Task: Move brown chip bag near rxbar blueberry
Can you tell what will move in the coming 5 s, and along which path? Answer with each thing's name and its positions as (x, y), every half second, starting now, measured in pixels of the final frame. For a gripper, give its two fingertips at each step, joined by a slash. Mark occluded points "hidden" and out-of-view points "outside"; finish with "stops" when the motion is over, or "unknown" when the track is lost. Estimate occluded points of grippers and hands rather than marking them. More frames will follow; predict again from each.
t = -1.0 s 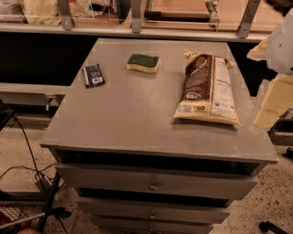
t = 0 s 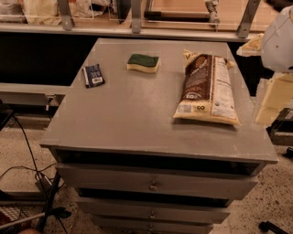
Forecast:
robot gripper with yellow fingers: (256, 126)/(237, 53) (250, 118)/(242, 51) (238, 98)/(253, 43) (225, 88)/(252, 44) (217, 87)/(249, 48) (210, 86)/(248, 51) (200, 80)/(249, 55) (191, 74)/(247, 65) (185, 72)/(243, 74) (190, 75)/(235, 75) (200, 76)/(228, 73)

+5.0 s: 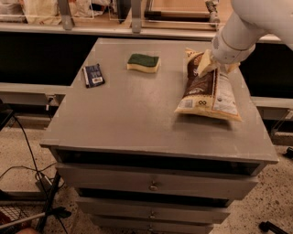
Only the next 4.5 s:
brown chip bag: (211, 84) (220, 73) (229, 63) (216, 49) (187, 38) (167, 37) (152, 36) (141, 40) (130, 45) (128, 46)
robot gripper with yellow fingers: (200, 76)/(228, 73) (210, 65)/(236, 61) (221, 53)/(244, 48) (208, 41)/(231, 36) (179, 31)/(201, 26) (159, 29)/(180, 23) (145, 28)/(166, 22) (134, 32)/(154, 25) (122, 37)/(142, 28) (120, 38)/(140, 28)

